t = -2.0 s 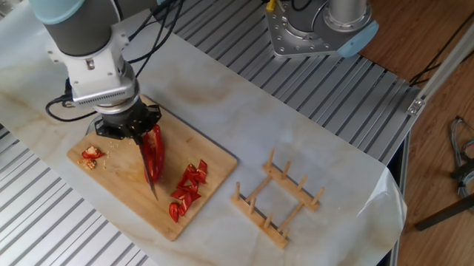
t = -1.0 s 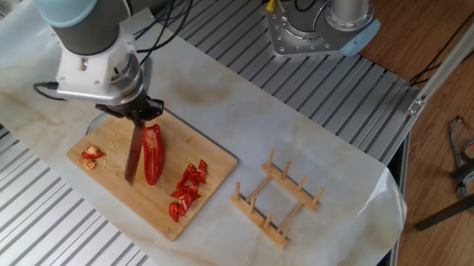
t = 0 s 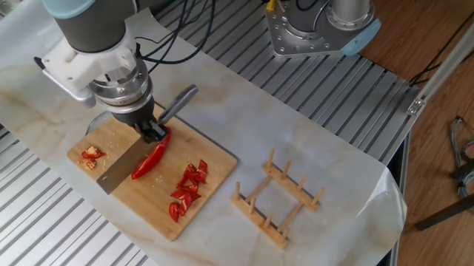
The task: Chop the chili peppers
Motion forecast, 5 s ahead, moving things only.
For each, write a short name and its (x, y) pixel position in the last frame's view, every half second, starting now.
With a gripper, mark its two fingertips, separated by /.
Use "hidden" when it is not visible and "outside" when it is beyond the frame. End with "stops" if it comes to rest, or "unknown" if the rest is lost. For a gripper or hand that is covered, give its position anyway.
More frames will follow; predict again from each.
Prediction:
steel cleaver knife: (143, 144) (137, 143) (126, 153) (123, 166) (121, 178) (128, 181) (142, 175) (140, 172) (148, 163) (157, 153) (163, 157)
red chili tip piece: (139, 173) (138, 173) (138, 173) (140, 174) (142, 176) (151, 178) (169, 174) stops
red chili slice: (147, 164) (146, 163) (146, 163) (148, 164) (150, 165) (154, 165) (161, 163) stops
gripper: (151, 138)/(150, 138) (143, 139)/(143, 139) (132, 151)/(131, 151) (127, 167)/(127, 167) (128, 175)/(128, 174) (136, 176)/(136, 176) (150, 170)/(150, 170) (147, 167)/(147, 166) (160, 152)/(160, 151) (165, 146)/(164, 146) (170, 152)/(169, 151)

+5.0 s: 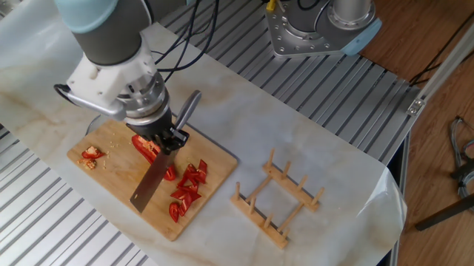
gripper: (170, 150)/(169, 150) (169, 153)/(168, 152) (167, 151)/(166, 151) (167, 151)/(167, 150) (168, 152)/(167, 151) (168, 152)/(167, 152) (167, 156)/(167, 155) (166, 160)/(165, 160) (166, 161)/(165, 161) (167, 158)/(166, 158) (169, 154)/(168, 154)

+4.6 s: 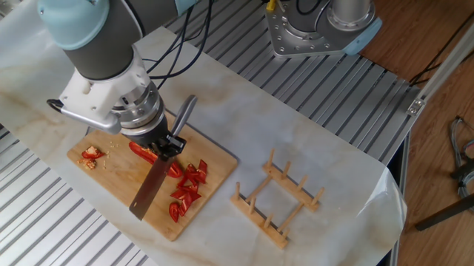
steel cleaver knife: (160, 163) (161, 162) (162, 161) (163, 160) (162, 163) (160, 166) (158, 166) (155, 164) (151, 165) (148, 166) (147, 166)
large red chili pepper: (156, 157) (156, 157) (156, 156) (156, 156) (154, 157) (153, 157) (151, 157) (148, 157) (145, 157) (141, 157) (139, 157)
red chili tip piece: (175, 171) (175, 171) (175, 171) (175, 171) (173, 171) (172, 171) (171, 170) (169, 168) (167, 169) (164, 170) (163, 169)
red chili slice: (164, 163) (164, 163) (164, 163) (164, 163) (162, 163) (161, 163) (159, 163) (157, 162) (154, 163) (151, 163) (149, 163)
gripper: (167, 157)/(167, 157) (169, 154)/(169, 153) (171, 152)/(170, 152) (170, 154)/(169, 154) (168, 157)/(167, 157) (166, 160)/(166, 160) (166, 161)/(166, 161) (163, 159)/(163, 158) (159, 159)/(158, 159) (154, 159)/(153, 159) (153, 161)/(153, 161)

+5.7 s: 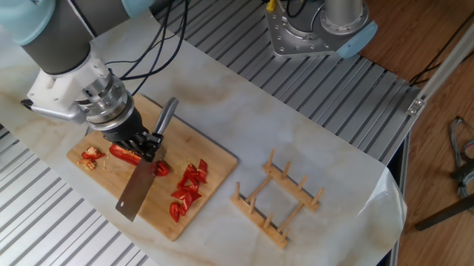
steel cleaver knife: (145, 166) (147, 166) (150, 167) (154, 167) (159, 168) (154, 165) (145, 163) (137, 160) (137, 153) (136, 146) (137, 147)
red chili tip piece: (161, 168) (164, 169) (168, 169) (173, 170) (178, 171) stops
gripper: (150, 157)/(150, 157) (152, 158)/(151, 158) (156, 160)/(155, 160) (162, 162)/(161, 161) (166, 163)/(165, 163) (159, 159)/(158, 158) (151, 157)/(151, 156) (143, 153)/(143, 153) (136, 145)/(135, 144) (140, 138)/(140, 138) (143, 139)/(142, 139)

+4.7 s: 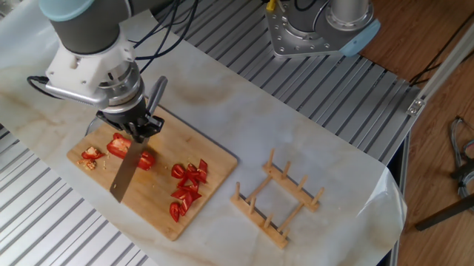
steel cleaver knife: (136, 145) (137, 148) (136, 151) (135, 154) (134, 156) (135, 157) (135, 158) (134, 158) stops
gripper: (142, 138)/(141, 138) (143, 139)/(143, 139) (142, 145)/(142, 144) (140, 147)/(139, 147) (140, 149)/(140, 149) (141, 151)/(141, 151) (142, 153)/(141, 152) (141, 153)/(140, 153) (140, 153)/(140, 152) (142, 154)/(141, 154) (141, 157)/(141, 157)

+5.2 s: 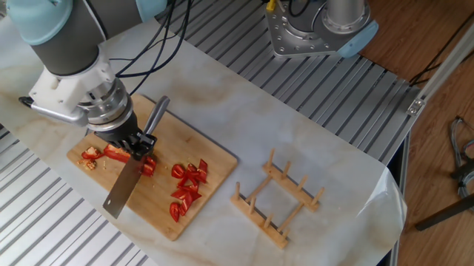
steel cleaver knife: (134, 163) (133, 162) (133, 160) (143, 159) (145, 155) (144, 152) (145, 153) stops
gripper: (141, 159)/(140, 159) (138, 157)/(138, 157) (139, 154)/(139, 154) (152, 154)/(151, 153) (151, 149)/(150, 148) (146, 147)/(146, 147) (145, 149)/(144, 149) (147, 149)/(146, 149) stops

